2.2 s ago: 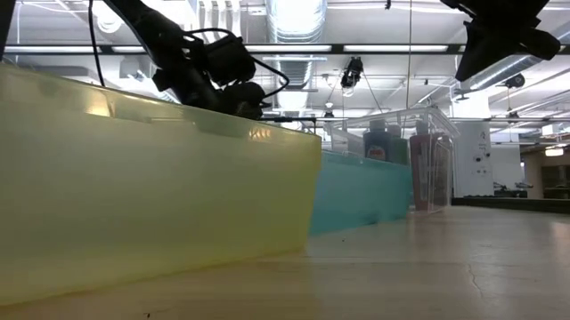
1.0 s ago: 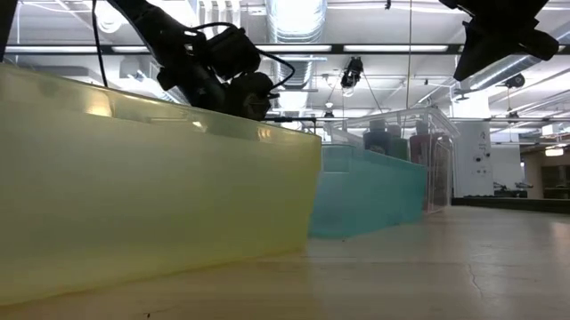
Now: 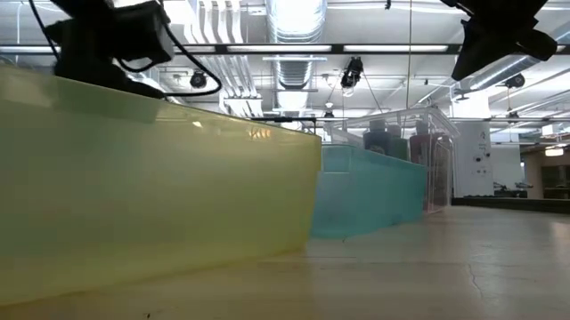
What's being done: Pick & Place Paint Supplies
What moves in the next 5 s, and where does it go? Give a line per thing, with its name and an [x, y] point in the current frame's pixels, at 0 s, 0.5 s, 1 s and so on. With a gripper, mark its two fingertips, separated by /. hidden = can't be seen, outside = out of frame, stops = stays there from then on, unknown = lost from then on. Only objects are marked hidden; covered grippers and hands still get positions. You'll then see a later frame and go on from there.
yellow translucent plastic bin: [145, 182] [152, 181] [159, 179] [163, 178] [163, 178] [164, 176] [165, 168] stops
robot's left gripper: [95, 168]/[95, 168] [93, 157]/[93, 157] [58, 136]/[58, 136] outside outside outside outside outside outside outside outside

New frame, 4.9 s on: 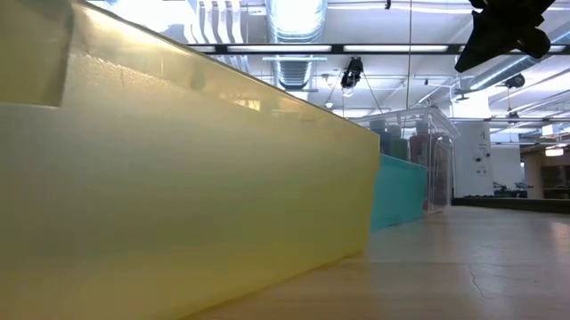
robot's left gripper: outside outside outside [255, 39]/[255, 39] [198, 51]/[198, 50] [154, 81]/[154, 81] [141, 114]/[141, 114] [140, 119]/[138, 117] stops
robot's right gripper: [457, 71]/[457, 71] [458, 70]/[458, 70] [464, 67]/[464, 67] [474, 61]/[474, 61] [462, 47]/[462, 47] [466, 77]/[466, 77] [462, 93]/[462, 93] [433, 76]/[433, 76] [308, 54]/[308, 54] [357, 37]/[357, 37] [415, 57]/[415, 57]

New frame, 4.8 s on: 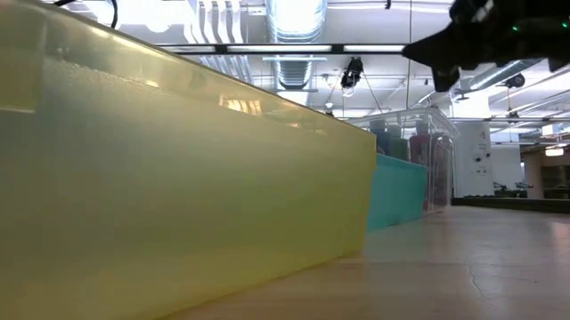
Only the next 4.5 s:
robot's right gripper: [401, 51]/[401, 51] [432, 63]/[432, 63] [439, 79]/[439, 79] [462, 69]/[462, 69] [471, 136]/[471, 136] [473, 151]/[473, 151] [470, 132]/[470, 132] [468, 115]/[468, 115] stops

